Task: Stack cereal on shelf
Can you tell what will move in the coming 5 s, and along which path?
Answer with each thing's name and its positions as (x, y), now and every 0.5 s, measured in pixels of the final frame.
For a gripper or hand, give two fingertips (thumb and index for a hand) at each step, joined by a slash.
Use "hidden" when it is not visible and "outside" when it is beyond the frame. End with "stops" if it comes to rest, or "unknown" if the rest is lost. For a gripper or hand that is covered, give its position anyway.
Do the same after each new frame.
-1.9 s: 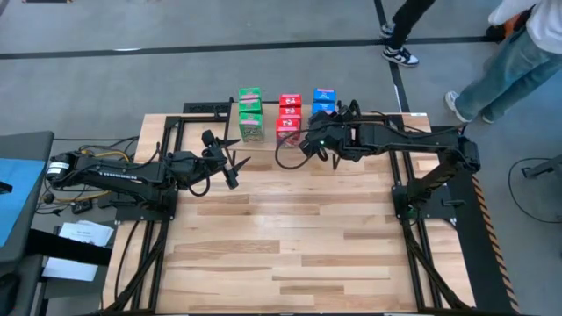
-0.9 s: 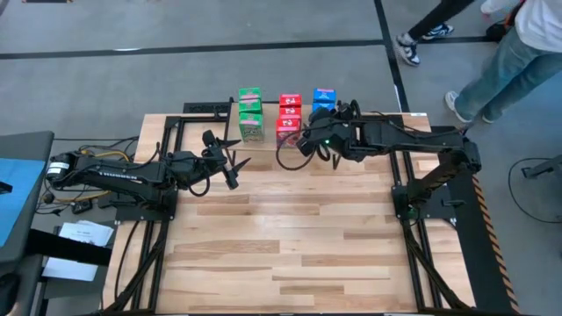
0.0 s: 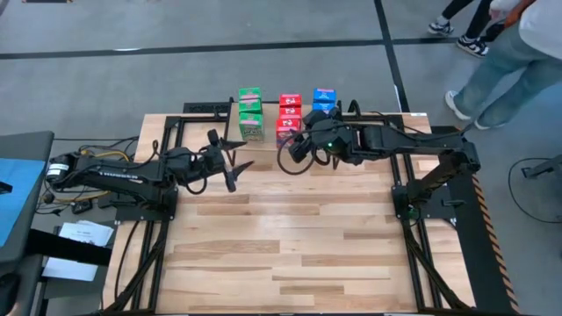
robot's left gripper: (247, 144)/(254, 161) (258, 145)/(265, 162) (272, 142)/(279, 159) (275, 141)/(283, 157) (274, 137)/(282, 152) (277, 136)/(284, 152) (277, 137)/(285, 152) (277, 135)/(285, 151) (276, 138)/(283, 155) (250, 138)/(258, 155) (235, 140)/(244, 155)
robot's right gripper: (290, 129)/(303, 118) (291, 130)/(303, 118) (291, 130)/(304, 118) (291, 130)/(304, 118) (291, 130)/(303, 118) (291, 130)/(304, 118) (291, 130)/(304, 118) (291, 130)/(304, 118) (291, 130)/(304, 118) (294, 140)/(306, 129) (282, 153)/(293, 141)

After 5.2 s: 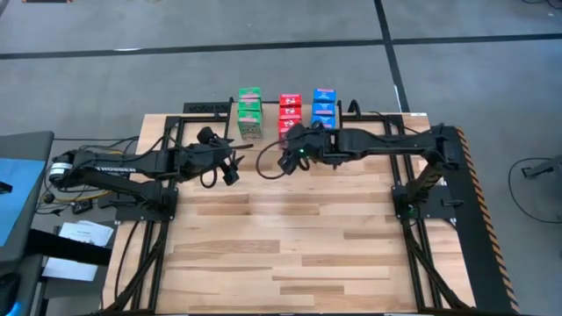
robot's left gripper: (235, 140)/(244, 155) (235, 140)/(244, 155) (235, 140)/(244, 155) (226, 139)/(236, 154) (217, 138)/(226, 153) stops
robot's right gripper: (282, 149)/(293, 138) (282, 146)/(293, 136) (280, 153)/(291, 143) (288, 142)/(298, 128) (300, 151)/(310, 137) (283, 164)/(291, 150) (277, 161)/(285, 147) (274, 162)/(282, 148) (273, 155)/(282, 142) stops

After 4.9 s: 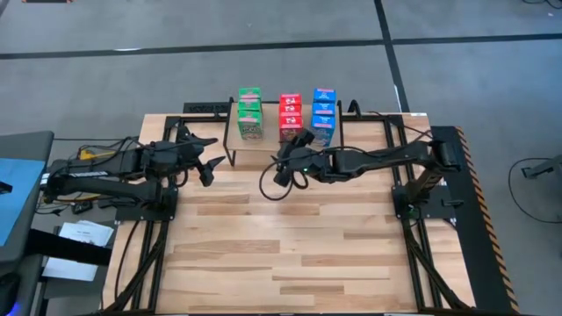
robot's left gripper: (217, 141)/(226, 156) (214, 147)/(223, 161) (217, 156)/(222, 172) (219, 165)/(222, 181) stops
robot's right gripper: (271, 156)/(280, 142) (299, 145)/(309, 129) (317, 160)/(324, 145) (317, 174)/(320, 158) (323, 177)/(325, 162) (341, 177)/(341, 163) (347, 175)/(349, 162) (348, 182)/(350, 168) stops

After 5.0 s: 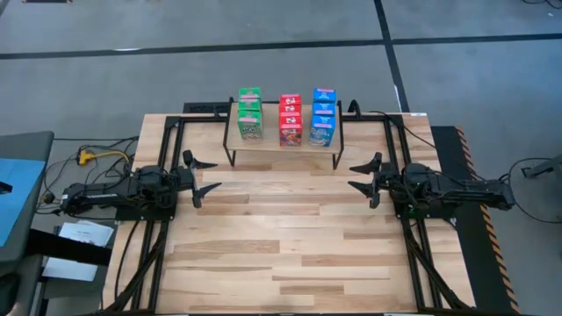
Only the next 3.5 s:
human hand: outside outside (18, 310)/(15, 300) (19, 308)/(18, 297) (20, 305)/(21, 293) stops

